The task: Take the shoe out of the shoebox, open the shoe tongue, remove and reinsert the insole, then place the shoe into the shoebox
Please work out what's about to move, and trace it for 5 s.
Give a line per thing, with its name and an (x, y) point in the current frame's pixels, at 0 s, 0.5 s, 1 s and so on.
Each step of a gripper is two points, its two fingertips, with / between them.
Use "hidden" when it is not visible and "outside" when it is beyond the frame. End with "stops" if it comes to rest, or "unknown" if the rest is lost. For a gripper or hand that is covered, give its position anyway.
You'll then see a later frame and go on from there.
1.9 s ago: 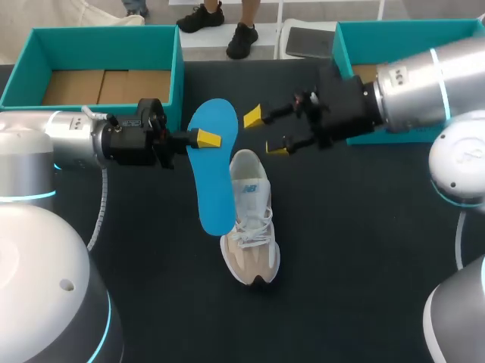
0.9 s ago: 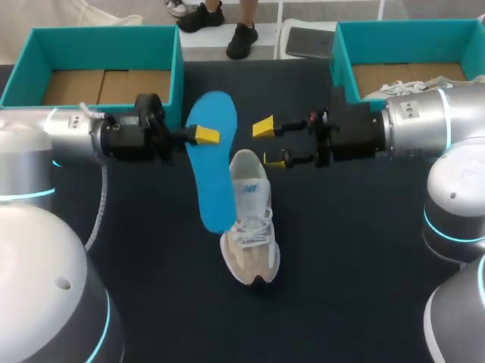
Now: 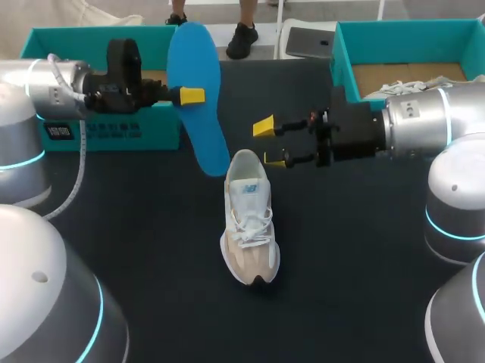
blue and black insole: (197, 96) (192, 86) (194, 94) (196, 102) (198, 110) (213, 118) (229, 124) (243, 128) (243, 133) (244, 128) (250, 123)
robot's left gripper: (205, 97)/(204, 98) (201, 96)/(201, 98) (202, 96)/(202, 99) (202, 101)/(202, 104) (205, 113)/(205, 116) (218, 122)/(218, 124) (237, 131)/(237, 132) (250, 132)/(250, 134) (251, 136)/(251, 138) (245, 120)/(248, 136) (216, 101)/(216, 143)
robot's right gripper: (253, 136)/(264, 160) (253, 136)/(263, 160) (253, 136)/(264, 160) (253, 136)/(264, 160) (253, 137)/(264, 161) (246, 141)/(256, 167) (238, 145)/(245, 161) (237, 150)/(240, 159) (237, 151)/(239, 156) (238, 154)/(238, 155) (246, 147)/(246, 148)

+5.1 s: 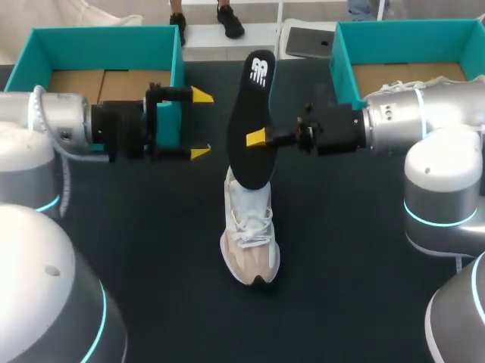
blue and black insole: (252, 123) (251, 98) (249, 93) (253, 92) (256, 95) (248, 101) (245, 117) (243, 134) (243, 151) (244, 157) (245, 157)
robot's left gripper: (211, 105)/(209, 148) (193, 123)/(186, 167) (196, 123)/(186, 166) (198, 139)/(186, 181) (204, 157)/(196, 195) (211, 157)/(204, 194) (216, 161)/(211, 197) stops
robot's right gripper: (247, 145)/(247, 146) (246, 129)/(247, 129) (244, 125)/(244, 125) (252, 130)/(252, 129) (254, 124)/(254, 123) (247, 132)/(247, 132) (240, 149)/(240, 149) (241, 165)/(241, 164) (240, 184)/(240, 184) (240, 189)/(240, 189) (238, 175)/(238, 171)

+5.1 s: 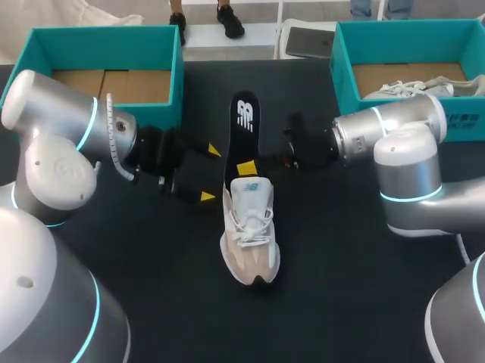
blue and black insole: (245, 157) (245, 175) (248, 178) (248, 181) (247, 197) (248, 197) (247, 207) (247, 209) (247, 213) (247, 218) (248, 219)
robot's right gripper: (238, 174)/(238, 171) (238, 195)/(238, 195) (239, 188)/(240, 185) (245, 179)/(245, 179) (242, 200)/(242, 200) (245, 183)/(246, 181) (243, 196)/(243, 195) (242, 191)/(243, 190) (244, 187)/(244, 187) (243, 192)/(243, 191) (238, 177)/(239, 175)

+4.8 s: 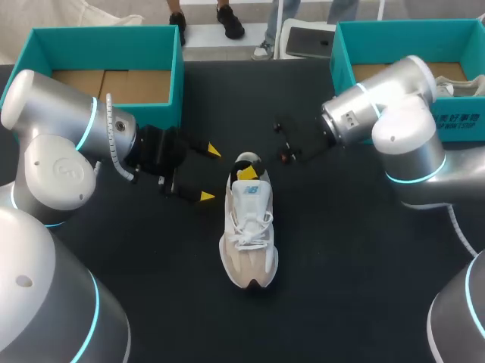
robot's left gripper: (217, 162)/(212, 198) (217, 162)/(212, 198) (217, 162)/(212, 198) (203, 158)/(195, 194) (171, 137)/(158, 174) (143, 115)/(132, 154) stops
robot's right gripper: (239, 183)/(241, 181) (235, 157)/(237, 153) (250, 135)/(251, 134) (256, 139)/(256, 139) (249, 136)/(249, 136) (256, 145)/(256, 145) (254, 158)/(254, 158) (250, 164)/(250, 164) (248, 172)/(248, 172) (244, 184)/(244, 184) (246, 193)/(246, 193)

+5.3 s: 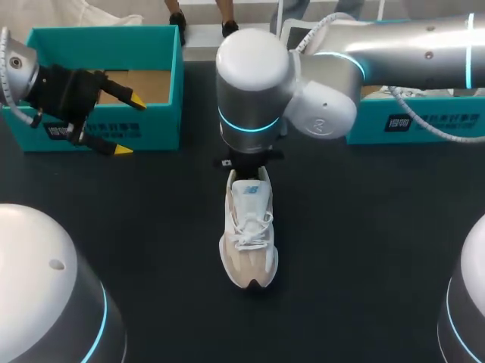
robot's right gripper: (245, 183)/(245, 183) (246, 188)/(246, 188) (243, 192)/(243, 192) (246, 199)/(246, 199) (237, 204)/(259, 204) (229, 202)/(268, 202) (233, 197)/(274, 198) (237, 196)/(265, 197) (247, 202)/(257, 202) (246, 199)/(257, 200) (250, 194)/(262, 193)

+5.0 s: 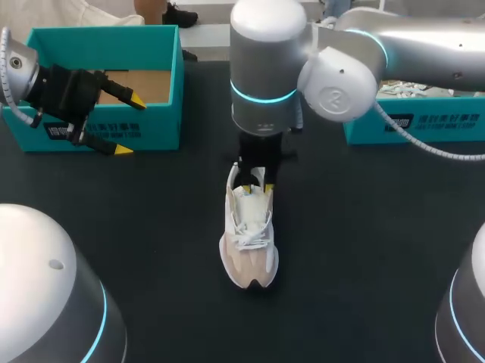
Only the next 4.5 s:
blue and black insole: (248, 222) (248, 222) (248, 222) (248, 222) (248, 222) (247, 221) (244, 218) (239, 216) hidden hidden
white and beige sneaker: (249, 224) (249, 224) (249, 224) (249, 224) (249, 224) (248, 222) (243, 219) (250, 192) (274, 148) (286, 137)
robot's right gripper: (250, 194)/(262, 193) (242, 160)/(271, 146) (240, 170)/(268, 143) (250, 173)/(261, 142) (246, 180)/(255, 150) (251, 180)/(256, 155) (254, 168)/(255, 164) (260, 148)/(262, 144) (284, 83)/(285, 78) (291, 82)/(293, 77)

